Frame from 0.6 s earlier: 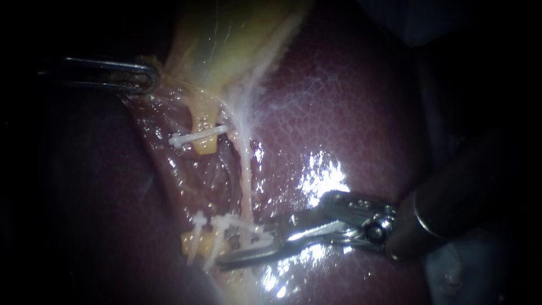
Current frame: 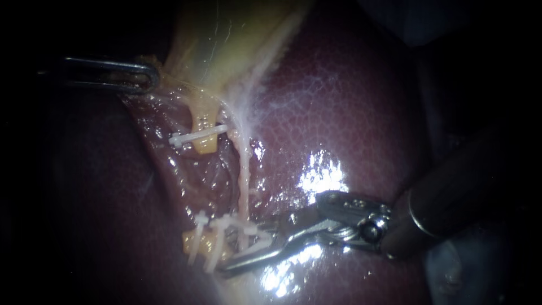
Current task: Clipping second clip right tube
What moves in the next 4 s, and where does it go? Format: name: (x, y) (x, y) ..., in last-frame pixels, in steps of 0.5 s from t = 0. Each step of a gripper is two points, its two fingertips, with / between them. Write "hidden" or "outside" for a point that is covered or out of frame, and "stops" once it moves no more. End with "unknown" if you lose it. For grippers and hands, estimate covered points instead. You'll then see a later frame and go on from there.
white surgical clip: (246, 240) (251, 221) (255, 205) (257, 194) (259, 190) (263, 184) (254, 203) (247, 209) (243, 213)
right gripper: (220, 229)/(218, 270) (224, 214)/(223, 251) (227, 199)/(227, 234) (230, 186)/(227, 223) (232, 182)/(229, 218) (235, 177)/(233, 211) (226, 197)/(226, 230) (217, 203)/(220, 233) (209, 215)/(210, 230)

